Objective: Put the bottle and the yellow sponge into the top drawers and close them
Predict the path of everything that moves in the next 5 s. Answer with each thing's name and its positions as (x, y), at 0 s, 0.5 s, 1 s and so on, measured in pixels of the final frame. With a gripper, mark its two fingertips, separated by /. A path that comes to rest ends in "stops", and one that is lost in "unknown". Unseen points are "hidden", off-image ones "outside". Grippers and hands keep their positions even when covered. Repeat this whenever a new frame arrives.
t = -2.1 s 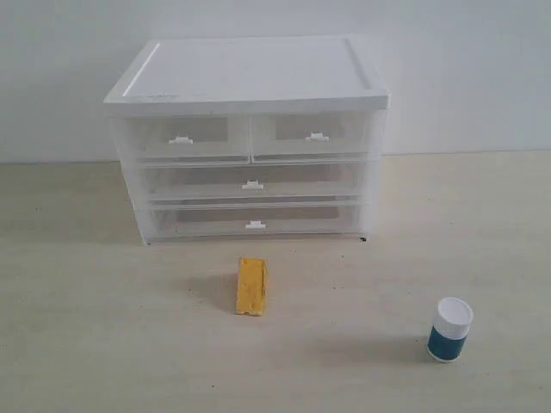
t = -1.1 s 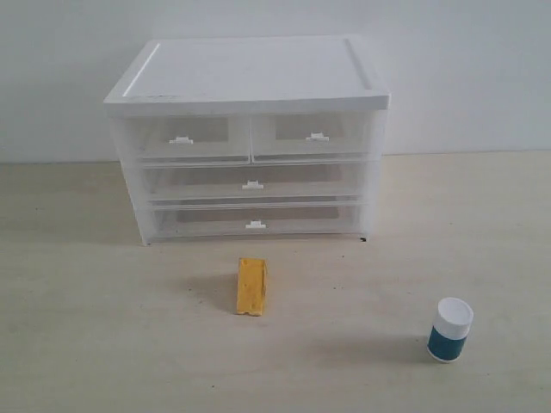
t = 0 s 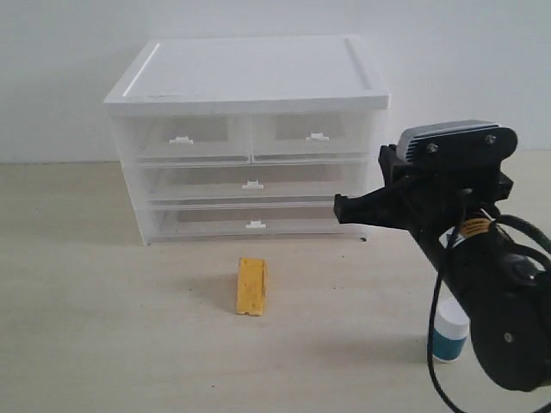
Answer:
small clear plastic drawer: (310, 133) (310, 133) (310, 133) (310, 133) (310, 133) (310, 133) (310, 133) (310, 133) (310, 134) (317, 148) (325, 162)
robot's right gripper: (383, 152)/(383, 152) (312, 159)/(362, 154) (298, 141)/(347, 137) (296, 148)/(341, 144) (295, 147)/(340, 143) (294, 148)/(340, 143) (294, 146)/(341, 141) (297, 131)/(344, 128) (301, 140)/(324, 138) (309, 175)/(335, 172) (281, 223)/(360, 210)

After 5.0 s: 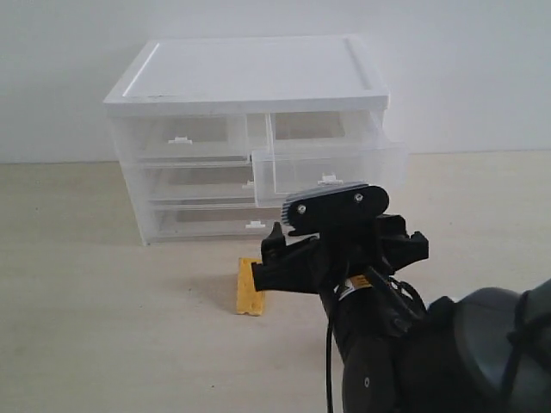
white bottle with teal label: hidden hidden hidden hidden hidden (449, 330) (449, 330) (449, 330) (452, 333) (445, 319) (418, 274)
robot's right gripper: (278, 228)/(358, 214) (313, 270)/(318, 266) (336, 297)/(336, 297) (292, 406)/(292, 406) (462, 305)/(462, 305) (437, 316)/(482, 285) (432, 331)/(473, 300) (426, 333)/(464, 306) (435, 335)/(457, 319) (445, 343)/(459, 320) (414, 289)/(414, 254)

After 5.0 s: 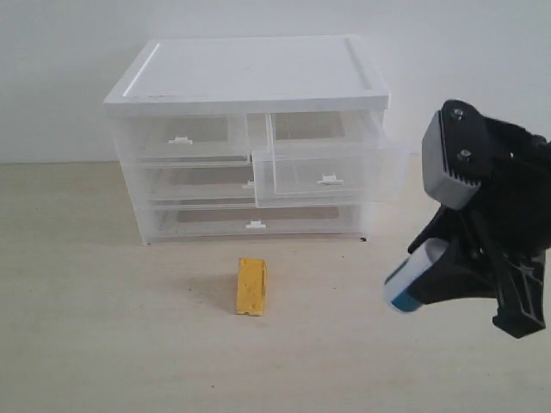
white bottle with teal label: (418, 274) (353, 90) (350, 111) (346, 132) (343, 153) (346, 160) (349, 167) (349, 167) (349, 167) (349, 167) hidden
robot's right gripper: (414, 289)/(414, 254) (344, 101)/(355, 77) (325, 110)/(335, 99) (329, 124)/(342, 120) (325, 120)/(346, 116) (340, 93)/(367, 87) (415, 68)/(438, 64) (425, 12)/(425, 12) (343, 245)/(343, 245) (365, 162)/(365, 162) (364, 170)/(364, 170)

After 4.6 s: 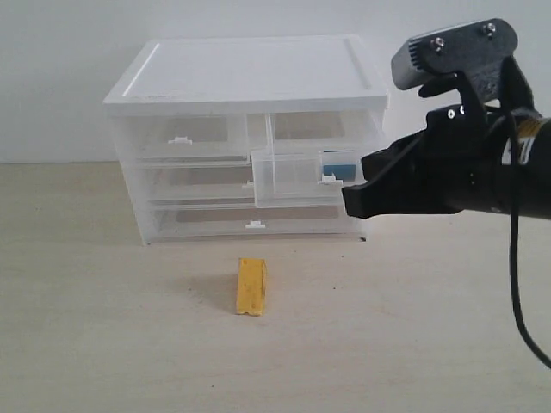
white bottle with teal label: (349, 167) hidden hidden hidden hidden (342, 145) hidden hidden hidden (337, 134) (334, 132)
small clear plastic drawer: (325, 163) (325, 163) (325, 163) (321, 157) (316, 151) (316, 146) (314, 140) (313, 137) (313, 137) (313, 137) (310, 133)
robot's right gripper: (367, 161)/(367, 161) (358, 187)/(358, 187) (327, 152)/(327, 152) (298, 169)/(298, 169) (275, 156)/(275, 156) (311, 174)/(311, 174) (315, 149)/(315, 149) (311, 129)/(311, 129) (325, 162)/(325, 162) (315, 163)/(315, 163) (302, 156)/(302, 156)

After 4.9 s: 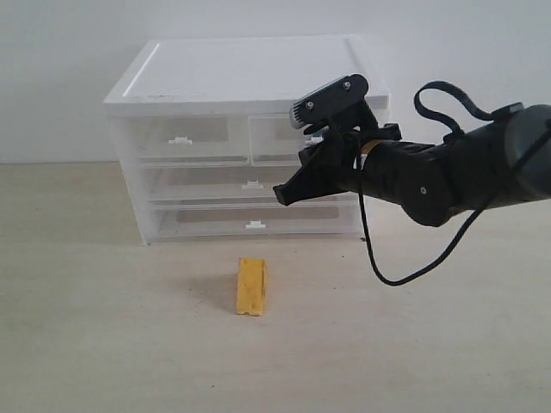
robot's right gripper: (304, 156)/(304, 156) (322, 190)/(322, 190) outside outside outside outside outside outside outside stops

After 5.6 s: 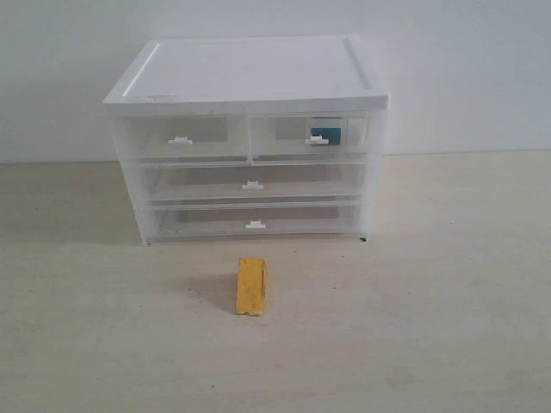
small clear plastic drawer: (187, 137) (187, 137) (187, 137) (187, 137) (187, 137) (187, 137) (187, 137) (187, 137) (186, 138) (185, 139) (173, 160)
robot's left gripper: outside outside (20, 133)/(24, 133) (107, 146)/(111, 146) (166, 151)/(169, 152) (158, 156)/(197, 159) (162, 139)/(211, 140) (156, 131)/(205, 133) (162, 136)/(195, 137) (169, 142)/(193, 143) (160, 174)/(188, 176)

